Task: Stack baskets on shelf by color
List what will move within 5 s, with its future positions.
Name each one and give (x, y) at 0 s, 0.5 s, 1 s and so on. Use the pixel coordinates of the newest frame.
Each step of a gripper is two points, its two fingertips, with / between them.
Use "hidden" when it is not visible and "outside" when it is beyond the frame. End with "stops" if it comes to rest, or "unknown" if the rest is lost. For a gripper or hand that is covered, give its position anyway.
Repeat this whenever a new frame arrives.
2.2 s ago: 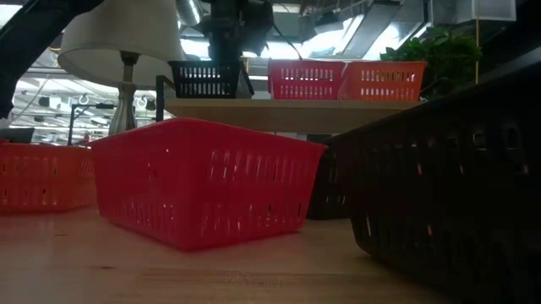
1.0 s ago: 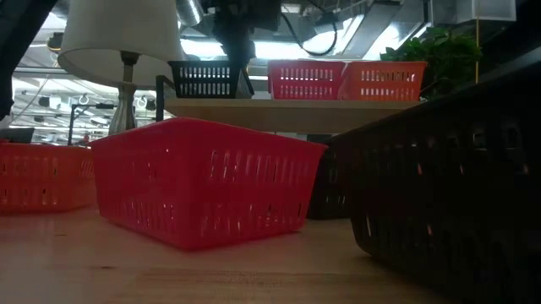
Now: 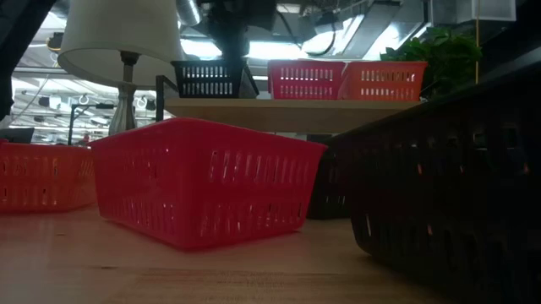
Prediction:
robot's left gripper: (230, 79)/(229, 77) (239, 82)/(238, 80) (250, 81)/(250, 79) (233, 53)/(232, 51) outside outside outside outside stops
robot's right gripper: outside outside outside outside outside outside outside (448, 128)/(458, 129) (465, 173)/(473, 171) (532, 208)/(533, 207) outside

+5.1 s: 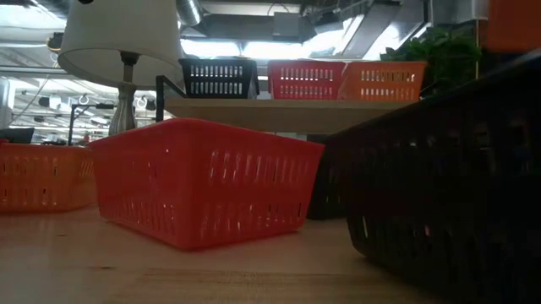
orange slotted basket: (522, 17) hidden hidden hidden (378, 4) (373, 14) (380, 30) (384, 44) (384, 53) (384, 60) (384, 61)
robot's right gripper: outside outside outside outside outside (388, 16)/(388, 16) (393, 51)/(393, 51) (396, 53)/(396, 54) (395, 57)/(394, 58) (395, 58)/(392, 60) (395, 12)/(393, 22)

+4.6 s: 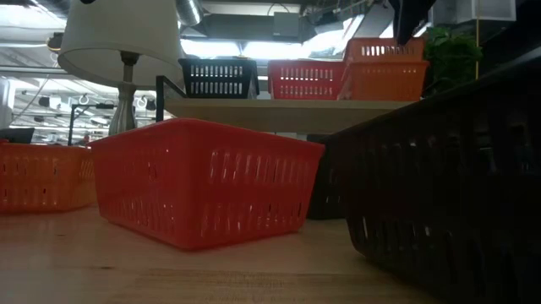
orange slotted basket: (384, 61) (384, 61) (384, 61) (384, 68) (384, 76) stops
pink-red slotted basket: (204, 182) (204, 182) (204, 182) (204, 182) (204, 182) (204, 182) (204, 182) (183, 182) (159, 181) stops
robot's left gripper: outside outside outside outside outside (61, 40)/(50, 28) (240, 62)/(242, 45) (237, 130)/(241, 117) (108, 81)/(95, 61) (173, 105)/(170, 98) (160, 118)/(156, 112)
robot's right gripper: (396, 52)/(392, 55) (398, 14)/(395, 23) (379, 6)/(380, 8) (382, 46)/(382, 45) outside outside outside outside outside outside outside

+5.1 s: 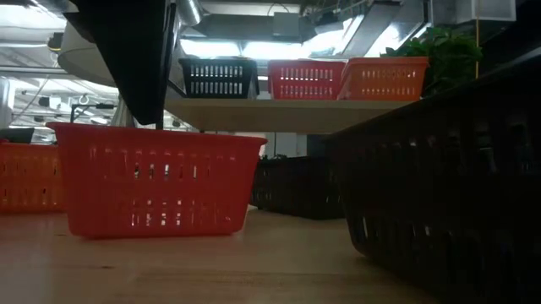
pink-red slotted basket: (157, 181) (156, 181) (139, 169) hidden hidden (307, 39) (304, 42) (306, 57) (308, 71) (308, 76) (308, 76)
robot's left gripper: (160, 118)/(156, 112) (149, 183)/(145, 183) (97, 124)/(97, 124) outside (307, 2)/(307, 2) (306, 44)/(306, 44) (299, 47)/(299, 47) (300, 52)/(301, 50) (297, 48)/(299, 43) outside outside

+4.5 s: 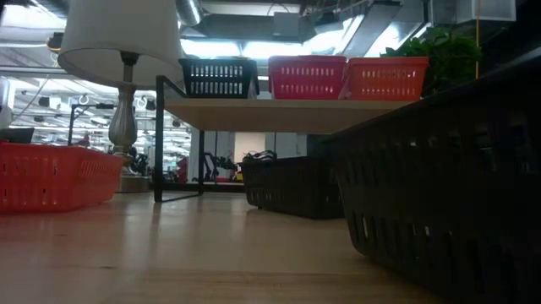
pink-red slotted basket: hidden hidden hidden hidden hidden hidden (292, 15) (298, 34) (297, 43) (303, 58) (303, 73)
robot's left gripper: outside outside outside outside outside outside outside (311, 37)/(311, 37) (311, 47)/(311, 47) (314, 40)/(316, 37) outside

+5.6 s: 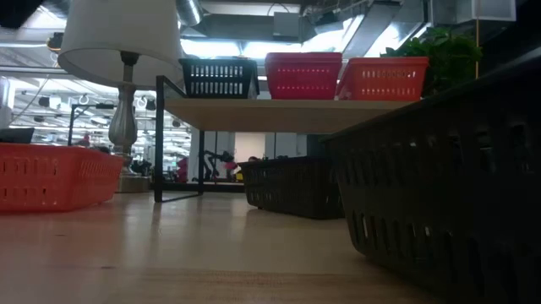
orange slotted basket: (44, 177) (44, 177) (78, 179) (125, 180) (144, 180) (187, 181) (219, 182) (222, 182) (225, 182) hidden hidden
black slotted basket: (461, 186) (461, 186) (461, 186) (461, 186) (461, 186) (470, 188) (480, 190) (485, 191) stops
black slotted basket: (308, 187) (308, 187) (308, 187) (308, 187) (308, 187) (310, 187) (311, 187) (312, 187) (314, 187) (319, 187) (323, 187)
robot's left gripper: (20, 37)/outside (22, 124)/(8, 130) (171, 146)/(165, 142) outside outside (34, 179)/(23, 183) (122, 180)/(115, 180) (78, 39)/(66, 23) outside outside outside
robot's right gripper: outside outside outside outside outside outside (267, 1)/(261, 14) (228, 84)/(230, 106) (218, 167)/(223, 162) (190, 124)/(191, 124) outside

